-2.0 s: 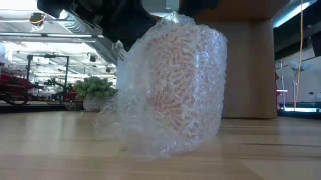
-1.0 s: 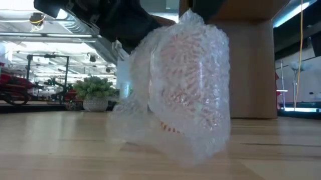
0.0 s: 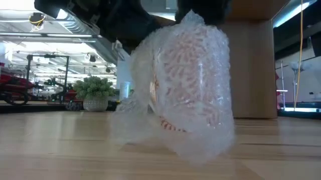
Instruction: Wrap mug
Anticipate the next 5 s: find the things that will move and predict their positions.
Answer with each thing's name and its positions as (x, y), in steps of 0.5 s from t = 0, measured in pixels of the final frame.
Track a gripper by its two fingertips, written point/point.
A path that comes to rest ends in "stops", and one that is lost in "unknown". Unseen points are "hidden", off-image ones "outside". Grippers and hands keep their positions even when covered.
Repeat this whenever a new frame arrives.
white mug with red pattern: (188, 82) (188, 83) (189, 83) (190, 83) (190, 83) (190, 83) (211, 56) hidden hidden hidden hidden
clear bubble wrap: (178, 89) (185, 89) (190, 89) (191, 89) (191, 89) (191, 88) (214, 65) hidden hidden hidden hidden
left gripper: (172, 34)/(140, 59) (173, 35)/(141, 59) (173, 35)/(141, 59) (173, 36)/(142, 59) (173, 36)/(142, 60) (174, 35)/(142, 59) (156, 41)/(129, 43) outside outside (106, 0)/(96, 9) (107, 0)/(95, 11)
right gripper: (198, 39)/(188, 33) (191, 39)/(183, 31) (194, 41)/(185, 33) (194, 28)/(188, 12) (197, 26)/(191, 6) (208, 73)/(186, 37) (230, 51)/(205, 19) outside outside outside outside

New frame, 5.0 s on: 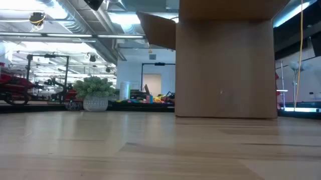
brown cardboard box: (225, 62) (225, 62) (225, 62) (224, 64) (224, 66) (221, 66) stops
left gripper: (107, 0)/(95, 11) (102, 0)/(91, 9) (98, 0)/(87, 7) (101, 21)/(83, 32) (105, 41)/(79, 57) (105, 47)/(79, 65) (101, 51)/(79, 73) (93, 45)/(69, 69) (83, 37)/(62, 63) (84, 39)/(63, 64) (84, 40)/(63, 65)
right gripper: outside outside outside outside (266, 19)/(268, 51) (259, 33)/(268, 60) (254, 44)/(267, 67) (250, 47)/(269, 69) (250, 48)/(270, 69) (251, 49)/(270, 69) (252, 50)/(269, 68)

